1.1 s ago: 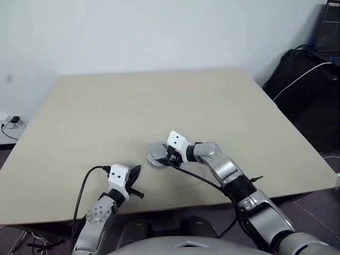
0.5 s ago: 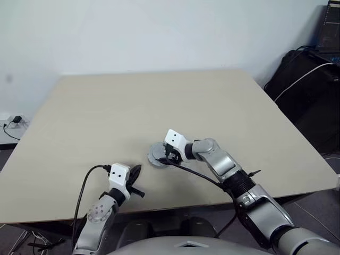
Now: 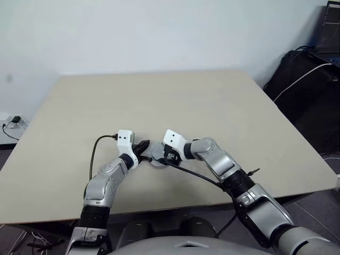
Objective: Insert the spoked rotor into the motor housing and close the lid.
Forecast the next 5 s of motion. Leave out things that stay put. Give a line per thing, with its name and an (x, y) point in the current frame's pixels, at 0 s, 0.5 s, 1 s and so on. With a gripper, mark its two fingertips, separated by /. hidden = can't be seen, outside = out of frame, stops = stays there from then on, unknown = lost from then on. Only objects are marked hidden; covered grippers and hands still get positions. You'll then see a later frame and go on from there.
left gripper: (142, 150)/(150, 140) (149, 155)/(154, 146) (150, 155)/(154, 147) (150, 156)/(155, 149) (151, 158)/(155, 150) (150, 158)/(154, 150) (150, 158)/(153, 150) (147, 158)/(151, 150) (143, 156)/(148, 148) (122, 143)/(131, 134) (125, 164)/(128, 157)
right gripper: (156, 160)/(165, 146) (157, 160)/(165, 146) (157, 161)/(166, 145) (161, 158)/(173, 143) (169, 147)/(184, 142) (168, 150)/(180, 148) (162, 153)/(171, 159) (164, 154)/(169, 159) (163, 158)/(168, 163) (163, 159)/(167, 165) (165, 151)/(168, 157)

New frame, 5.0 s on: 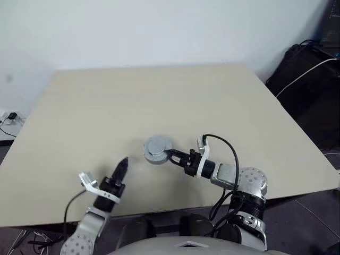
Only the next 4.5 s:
grey motor housing with lid: (158, 150) (154, 145) (146, 154) (145, 155) (141, 154) (137, 144) (133, 135) (129, 132) (127, 137) (130, 135)
left gripper: (125, 164)/(128, 157) (143, 163)/(137, 153) (148, 165)/(143, 149) (148, 164)/(146, 151) (144, 163)/(142, 150) (140, 151)/(139, 140) (136, 140)/(136, 130) (130, 136)/(136, 127) (117, 147)/(135, 146) (104, 150)/(127, 150)
right gripper: (165, 151)/(168, 157) (161, 147)/(165, 153) (154, 155)/(159, 161) (154, 156)/(159, 162) (163, 153)/(169, 159) (170, 153)/(182, 153) (178, 153)/(195, 146) (182, 154)/(202, 143) (184, 157)/(203, 148) (200, 153)/(222, 150)

